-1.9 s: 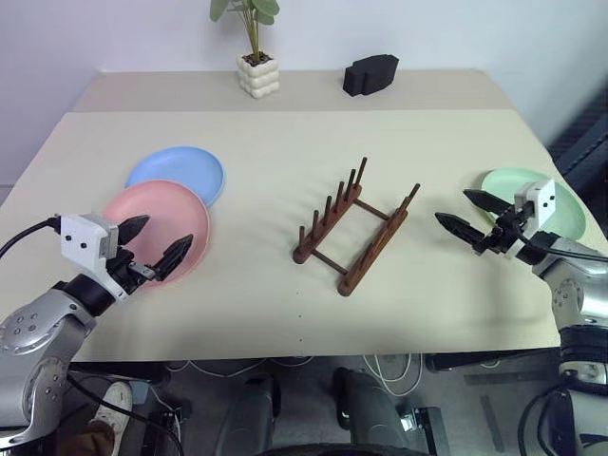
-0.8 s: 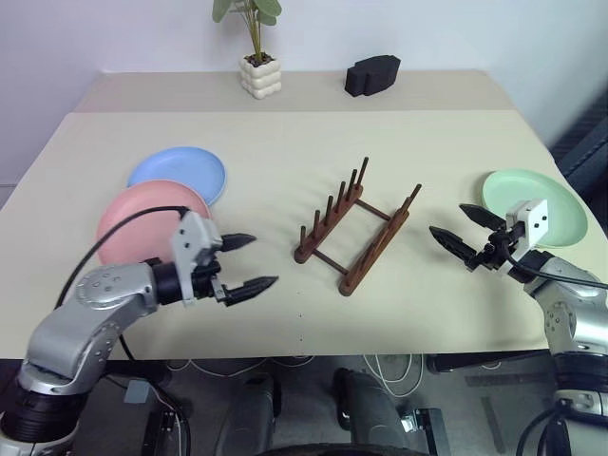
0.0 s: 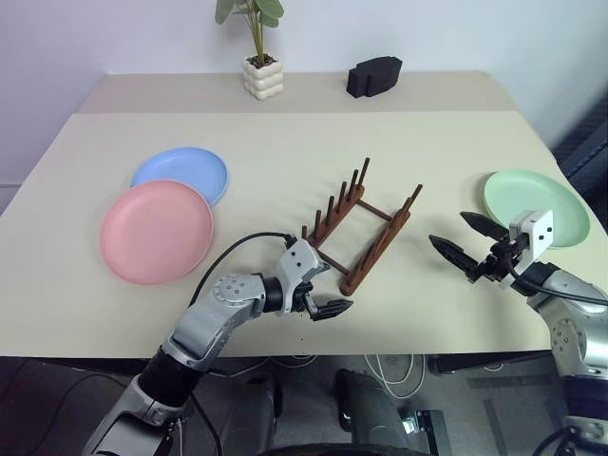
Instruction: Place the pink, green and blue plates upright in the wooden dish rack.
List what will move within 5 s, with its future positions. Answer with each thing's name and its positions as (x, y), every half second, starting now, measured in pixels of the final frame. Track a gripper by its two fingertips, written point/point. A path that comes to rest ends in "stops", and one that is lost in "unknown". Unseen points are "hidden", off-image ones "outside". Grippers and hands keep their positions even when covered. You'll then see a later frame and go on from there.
wooden dish rack: (353, 233) (360, 227) (351, 218) (353, 237) (358, 247) (358, 247) (358, 247) (360, 233) (360, 215) (356, 211) (355, 209)
left gripper: (332, 267)/(353, 302) (342, 262)/(357, 286) (329, 264)/(334, 274) (310, 272)/(315, 287) (304, 276)/(307, 293) (284, 264)/(290, 295) (308, 303)/(309, 307) (306, 274)/(308, 277) (300, 248)/(302, 250) (297, 246)/(299, 249) (311, 248)/(313, 252)
right gripper: (460, 213)/(428, 236) (465, 221)/(433, 243) (465, 219)/(433, 241) (466, 230)/(436, 253) (471, 236)/(442, 259) (471, 240)/(444, 265) (415, 288)/(413, 292) (395, 270)/(393, 272) (393, 248)/(391, 251) (389, 240)/(387, 242) (389, 240)/(387, 243)

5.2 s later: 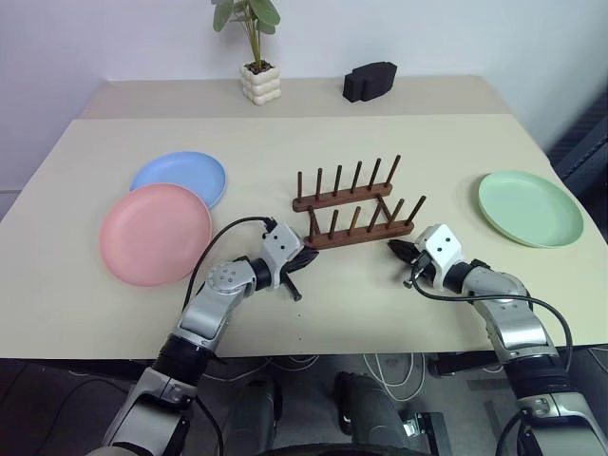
pink plate: (156, 232) (156, 232) (156, 232) (156, 232) (156, 232) (152, 233) (156, 207) (166, 163) (198, 98) (231, 84) (265, 69)
left gripper: (316, 249)/(318, 253) (296, 256)/(297, 260) (273, 271)/(275, 274) (205, 282)/(225, 299) (116, 252)/(134, 259) (104, 238)/(110, 235) (113, 209)/(118, 206) (104, 156)/(110, 153) (125, 77)/(132, 76) (156, 56)/(164, 55) (188, 34)/(197, 33)
right gripper: (389, 240)/(388, 243) (403, 237)/(398, 243) (420, 233)/(412, 244) (413, 237)/(399, 269) (366, 229)/(357, 277) (340, 217)/(331, 267) (334, 201)/(324, 253) (331, 181)/(322, 235) (309, 158)/(301, 206) (287, 153)/(285, 182) (265, 148)/(269, 159)

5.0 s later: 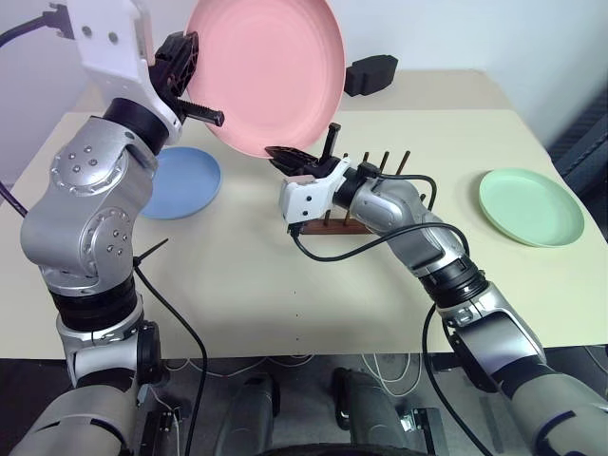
pink plate: (265, 69) (323, 68) (389, 71) (429, 85) (420, 120) (420, 137) (420, 153) (416, 166) stops
green plate: (532, 208) (532, 208) (532, 208) (532, 208) (532, 208) (532, 208) (532, 208) (532, 208) (532, 208) (539, 197) (547, 184)
left gripper: (188, 34)/(197, 33) (209, 85)/(234, 100) (234, 158)/(262, 186) (263, 211)/(292, 246) (275, 209)/(305, 243) (274, 207)/(304, 241) (271, 202)/(302, 235) (266, 190)/(298, 222) (320, 206)/(345, 252) (324, 204)/(350, 248) (321, 200)/(350, 242)
right gripper: (265, 148)/(269, 159) (319, 130)/(321, 139) (385, 112)/(385, 119) (431, 108)/(429, 113) (427, 132)/(427, 137) (431, 141)/(430, 146) (453, 133)/(446, 138) (502, 104)/(478, 106) (501, 198)/(467, 215) (497, 202)/(477, 215) (494, 198)/(488, 203)

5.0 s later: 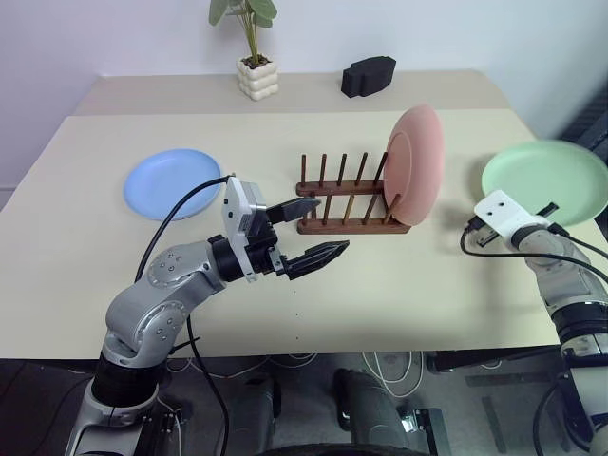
green plate: (547, 184) (562, 5) (340, 65) (362, 114) (368, 133) (370, 145) (368, 162) stops
left gripper: (321, 200)/(350, 242) (318, 198)/(349, 237) (302, 193)/(332, 230) (284, 194)/(314, 229) (284, 194)/(314, 229) (284, 194)/(314, 229) (283, 194)/(313, 229) (283, 194)/(313, 229) (246, 170)/(281, 197) (146, 168)/(152, 161) (128, 197)/(135, 189)
right gripper: (494, 198)/(488, 203) (492, 3)/(485, 11) (338, 86)/(334, 90) (364, 94)/(362, 99) (369, 107)/(368, 111) (373, 110)/(371, 114) (378, 103)/(371, 103) (382, 99)/(372, 98) (400, 66)/(361, 79) (348, 85)/(316, 141) (323, 120)/(302, 189)

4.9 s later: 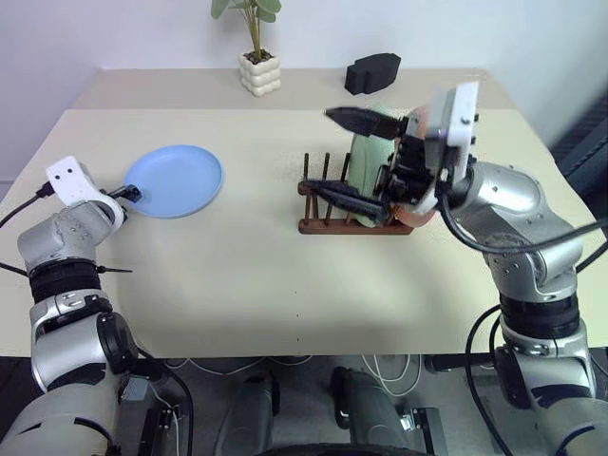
blue plate: (174, 182) (174, 182) (194, 146) (261, 67) (294, 55) (300, 60) (303, 64) (308, 66) (313, 68) (316, 97) (318, 122)
left gripper: (127, 197)/(135, 188) (130, 197)/(136, 193) (142, 149)/(148, 147) (195, 50)/(201, 48) (222, 23)/(229, 21) (221, 20)/(236, 17) (207, 39)/(235, 40) (211, 107)/(242, 122) (215, 175)/(249, 204) (221, 192)/(254, 224) (224, 195)/(256, 228)
right gripper: (324, 112)/(302, 182) (317, 153)/(303, 218) (320, 136)/(302, 200) (306, 107)/(288, 171) (291, 121)/(286, 161) (284, 134)/(287, 143) (289, 123)/(290, 131) (298, 98)/(298, 104) (307, 72)/(305, 78) (311, 89)/(309, 93) (312, 105)/(310, 109)

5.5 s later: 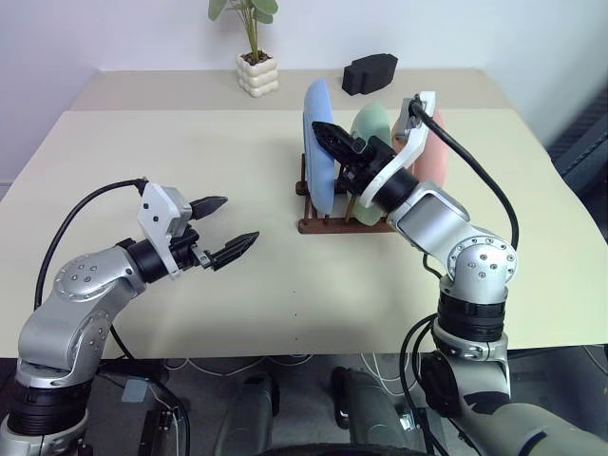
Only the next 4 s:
green plate: (368, 165) (375, 165) (385, 165) (387, 166) (382, 165) (377, 165) (370, 163) stops
blue plate: (319, 147) (321, 156) (322, 163) stops
left gripper: (228, 199)/(259, 232) (228, 199)/(259, 232) (228, 199)/(259, 232) (234, 200)/(264, 234) (248, 204)/(277, 239) (262, 208)/(289, 245) (268, 210)/(295, 247) (221, 203)/(253, 230) (228, 237)/(255, 263)
right gripper: (313, 122)/(312, 125) (326, 115)/(312, 116) (339, 104)/(311, 102) (360, 93)/(329, 98) (378, 130)/(359, 135) (395, 167)/(389, 172) (405, 171)/(404, 176) (513, 143)/(510, 148) (435, 256)/(433, 259)

